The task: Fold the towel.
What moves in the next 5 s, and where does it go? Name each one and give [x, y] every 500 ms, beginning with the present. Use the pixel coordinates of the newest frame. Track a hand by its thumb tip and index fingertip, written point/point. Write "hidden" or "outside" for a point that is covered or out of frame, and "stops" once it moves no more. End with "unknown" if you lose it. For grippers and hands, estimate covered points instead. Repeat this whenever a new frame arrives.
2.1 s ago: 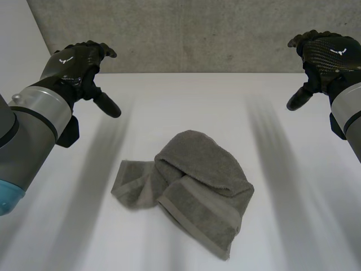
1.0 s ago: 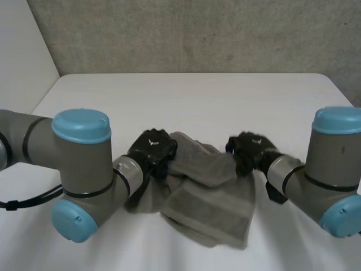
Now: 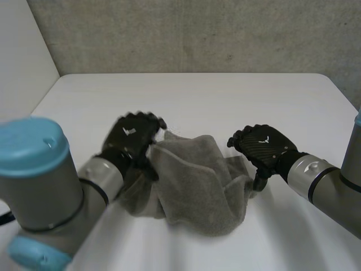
gray towel: [188, 183] [188, 186] [188, 188] [187, 191] [184, 160] [180, 129] [178, 135] [175, 149] [174, 159] [174, 159] [171, 159]
left robot hand: [155, 178]/[165, 126] [153, 180]/[164, 138] [150, 183]/[163, 150] [148, 185]/[162, 161] [132, 157]/[142, 137] [116, 130]/[122, 113] [110, 137]/[116, 115] [106, 153]/[113, 124] [104, 161]/[111, 134] [99, 155]/[103, 139] [87, 147]/[89, 134]
right robot hand: [257, 189]/[229, 145] [253, 190]/[229, 155] [249, 192]/[230, 165] [245, 193]/[230, 174] [250, 159]/[238, 141] [256, 124]/[246, 108] [255, 135]/[245, 118] [253, 158]/[242, 138] [253, 173]/[240, 150] [259, 175]/[247, 151] [268, 173]/[258, 152]

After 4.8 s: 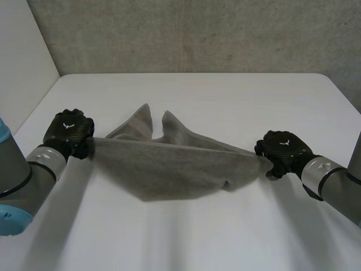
gray towel: [171, 159] [170, 158] [169, 158] [174, 162] [181, 71] [185, 101] [186, 122] [185, 112] [183, 31] [185, 117] [191, 114]
left robot hand: [89, 148]/[91, 134] [85, 146]/[87, 133] [80, 143]/[84, 131] [82, 147]/[87, 137] outside [86, 115]/[92, 100] [79, 103]/[84, 90] [69, 77]/[73, 67] [61, 2]/[65, 0] [82, 90]/[86, 79] [61, 74]/[66, 59]
right robot hand: [268, 175]/[258, 152] [269, 170]/[260, 151] [269, 166]/[261, 150] [274, 164]/[263, 149] outside [275, 115]/[266, 102] [282, 108]/[273, 98] [288, 102]/[281, 95] outside [298, 100]/[293, 92] [326, 74]/[320, 64]

